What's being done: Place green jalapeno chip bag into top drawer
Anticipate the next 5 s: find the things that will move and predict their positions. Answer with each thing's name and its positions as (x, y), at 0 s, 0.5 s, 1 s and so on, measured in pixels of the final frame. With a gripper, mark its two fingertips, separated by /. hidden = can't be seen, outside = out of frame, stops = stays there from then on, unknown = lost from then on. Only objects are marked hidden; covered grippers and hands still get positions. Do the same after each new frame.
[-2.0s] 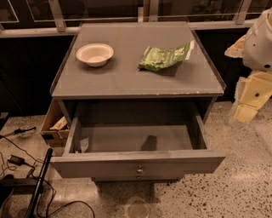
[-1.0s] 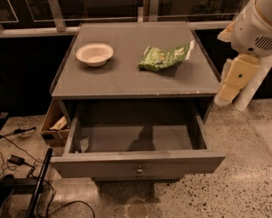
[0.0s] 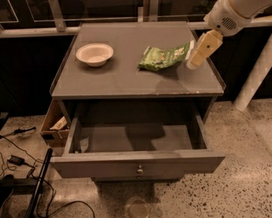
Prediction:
robot gripper: (191, 66)/(204, 20) (189, 67)/(203, 21) (180, 67)/(195, 23) (169, 67)/(185, 27) (162, 69)/(177, 32) (155, 71)/(171, 37) (151, 72)/(167, 42) (149, 71)/(165, 44) (149, 71)/(164, 45) (150, 69)/(160, 49) (152, 65)/(157, 55)

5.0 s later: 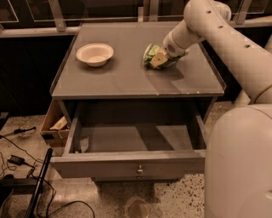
green jalapeno chip bag: (164, 56) (166, 55) (173, 57) (179, 60) (179, 64) (180, 71) (184, 86) (179, 109) (173, 124) (173, 126) (171, 126)
robot gripper: (152, 65)/(157, 55) (154, 64)/(158, 54) (161, 66)/(165, 55) (168, 71)/(171, 56) (168, 75)/(171, 58) (170, 83)/(172, 64) (175, 99)/(176, 77) (172, 121)/(173, 99) (165, 137)/(167, 115) (165, 138)/(167, 116) (163, 139)/(165, 117)

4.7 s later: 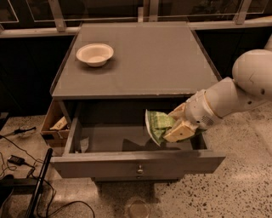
green jalapeno chip bag: (173, 126) (169, 126) (165, 128) (161, 130) (157, 130) (153, 131) (151, 131) (148, 131) (145, 131) (145, 132) (144, 135)
robot gripper: (165, 139)/(167, 117) (162, 139)/(163, 118) (157, 140)/(159, 120) (153, 142)/(155, 122) (150, 142)/(151, 123) (146, 142)/(147, 124) (144, 142)/(145, 124) (140, 142)/(142, 124) (137, 141)/(139, 124) (138, 143)/(140, 124) (137, 146)/(139, 126)

